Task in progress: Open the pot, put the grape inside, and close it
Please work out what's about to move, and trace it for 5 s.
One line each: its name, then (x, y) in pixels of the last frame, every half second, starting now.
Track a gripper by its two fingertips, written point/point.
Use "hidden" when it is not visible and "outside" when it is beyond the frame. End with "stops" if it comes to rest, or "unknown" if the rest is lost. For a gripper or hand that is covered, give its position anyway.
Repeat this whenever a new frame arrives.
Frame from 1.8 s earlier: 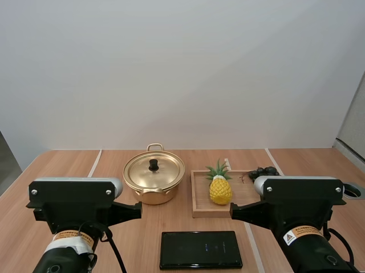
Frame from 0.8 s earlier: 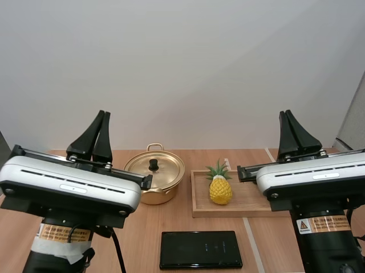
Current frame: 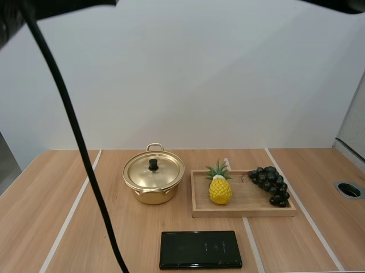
robot's left gripper: outside outside (115, 65)/(115, 65) (125, 93)/(125, 93) (111, 93)/(140, 98) (106, 98)/(135, 105) (125, 111)/(151, 117) (136, 139)/(159, 144) (138, 142)/(160, 148) (145, 152)/(165, 159) (145, 150)/(164, 158)
robot's right gripper: outside (311, 46)/(311, 46) (287, 99)/(287, 99) (283, 139)/(283, 139) (272, 140)/(305, 135) stops

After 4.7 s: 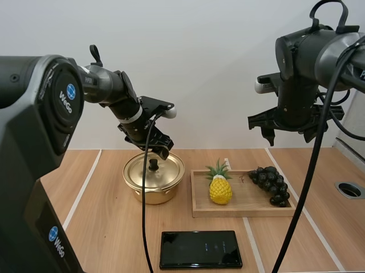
gold pot lid with black knob: (154, 170) (154, 170) (154, 167) (152, 153) (151, 139) (142, 78) (102, 5) hidden hidden hidden hidden
robot's left gripper: (147, 147)/(167, 155) (145, 153)/(164, 161) (146, 159)/(165, 167) (151, 162)/(159, 164) (150, 144)/(157, 147) (143, 78)/(153, 81) outside outside outside outside outside
robot's right gripper: (271, 139)/(305, 136) (271, 139)/(305, 136) (271, 139)/(305, 136) (271, 139)/(305, 136) (271, 139)/(305, 136) (271, 139)/(305, 136) (271, 139)/(305, 136) (269, 135)/(303, 133) (261, 150)/(292, 148) (266, 153)/(297, 151) (262, 178)/(290, 176)

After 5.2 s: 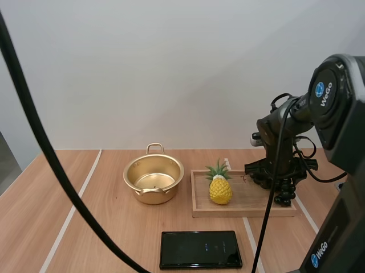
bunch of dark grapes: (274, 184) (275, 183) (274, 183) (274, 183) (274, 180) (277, 161) (272, 138) (257, 109) (232, 99) (207, 90) (178, 92)
robot's right gripper: (266, 181)/(293, 180) (266, 178)/(293, 178) (262, 173)/(289, 173) (262, 174)/(287, 174) (267, 180)/(285, 181) (275, 152)/(290, 155) (266, 137)/(280, 135) (260, 104)/(275, 103) (231, 74)/(246, 74) (209, 67)/(222, 63) (180, 89)/(190, 85)

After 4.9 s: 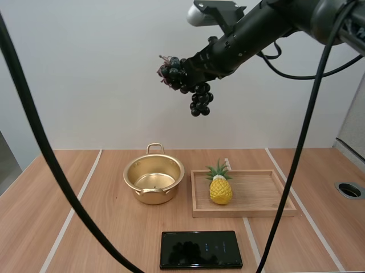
bunch of dark grapes: (188, 83) (153, 124) (146, 148) (148, 158) (156, 171) (157, 174) (156, 177) stops
robot's right gripper: (186, 80)/(197, 77) (147, 127)/(155, 120) (144, 140)/(153, 133) (147, 155)/(154, 148) (158, 167)/(165, 160) (158, 175)/(165, 168) (158, 180)/(165, 174) (158, 179)/(166, 174) (153, 184)/(171, 171) (142, 139)/(164, 127) (164, 78)/(190, 65)

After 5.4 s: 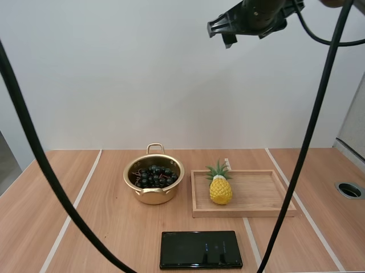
gold pot lid with black knob: hidden hidden (87, 12) (114, 59) (135, 108) (149, 139) (151, 158) (151, 163) (151, 167) (152, 168) (153, 169)
robot's left gripper: outside outside outside (107, 50)/(120, 53) (130, 96)/(140, 99) (145, 129)/(154, 131) (148, 146)/(156, 148) (148, 153)/(156, 155) (149, 157)/(156, 159) (150, 161)/(158, 164) (150, 162)/(158, 165)
robot's right gripper: (225, 40)/(257, 31) (248, 30)/(285, 28) (272, 16)/(272, 16) outside outside outside outside outside stops

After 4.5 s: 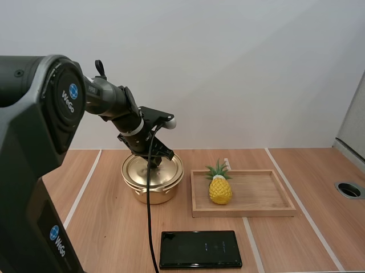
robot's left gripper: (150, 161)/(158, 163) (150, 163)/(157, 166) (149, 163)/(157, 166) (139, 163)/(160, 168) (135, 135)/(157, 142) (135, 67)/(149, 70) outside outside outside outside outside

